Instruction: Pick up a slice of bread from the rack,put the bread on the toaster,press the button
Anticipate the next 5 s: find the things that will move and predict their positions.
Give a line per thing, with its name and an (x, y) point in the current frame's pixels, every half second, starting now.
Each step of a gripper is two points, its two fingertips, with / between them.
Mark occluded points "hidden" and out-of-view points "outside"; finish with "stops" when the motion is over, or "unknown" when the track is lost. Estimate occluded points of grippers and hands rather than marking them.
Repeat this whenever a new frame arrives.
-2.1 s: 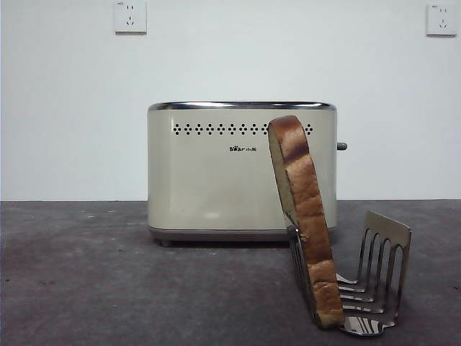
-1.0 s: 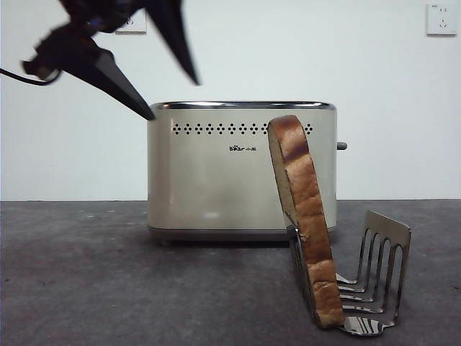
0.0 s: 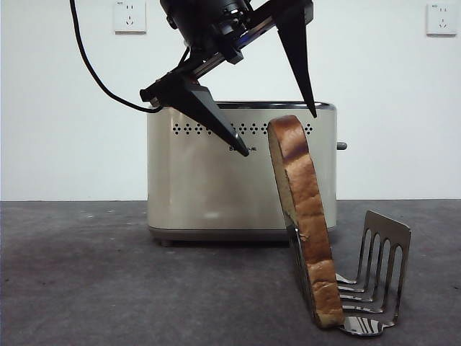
slice of bread: (305, 220) (306, 215) (301, 160) (273, 19) (246, 1) (222, 10) (232, 32) (238, 50) (236, 70) (229, 86) (240, 106)
left gripper: (246, 154)/(316, 117) (276, 148)/(306, 136) (271, 113)/(299, 118) outside outside outside outside (227, 12)/(230, 13) (224, 40)/(227, 41) (223, 55)/(225, 55) (243, 78)/(243, 75)

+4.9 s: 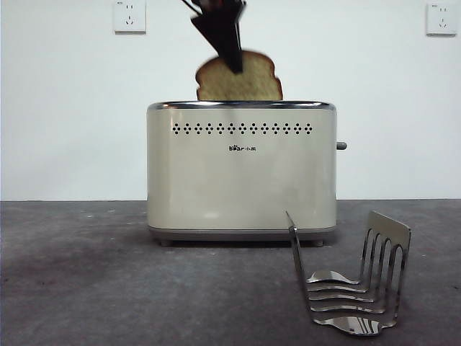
slice of bread: (239, 104) (243, 112) (238, 110) (238, 110) (238, 110) (238, 110) (238, 112) (237, 124) (239, 142) (240, 145) (241, 148)
grey toaster lever: (341, 146) (341, 146) (341, 146) (341, 146) (341, 146) (341, 146) (342, 148) (342, 160) (342, 177) (342, 184) (341, 186)
left gripper: (238, 73)/(241, 73) (256, 90)/(248, 79) (252, 30)/(244, 20) outside outside outside outside outside outside outside outside
right gripper: outside outside outside outside (394, 45)/(396, 49) (357, 87)/(359, 91) (342, 126)/(344, 129) (337, 150)/(339, 154) (338, 169)/(340, 172) (338, 176)/(340, 179) (335, 178)/(338, 181)

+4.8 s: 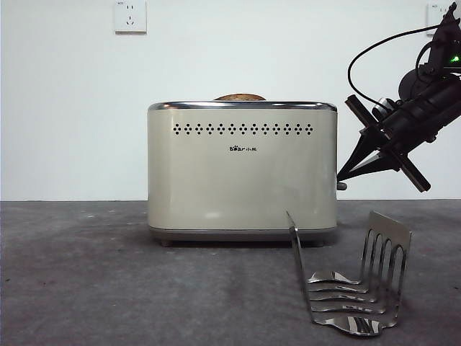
slice of bread: (241, 148) (241, 148) (248, 126) stops
grey toaster lever: (341, 186) (341, 186) (341, 156) stops
right gripper: (336, 178)/(338, 181) (335, 177)/(337, 180) (342, 127)/(344, 130) outside outside outside outside outside outside outside outside

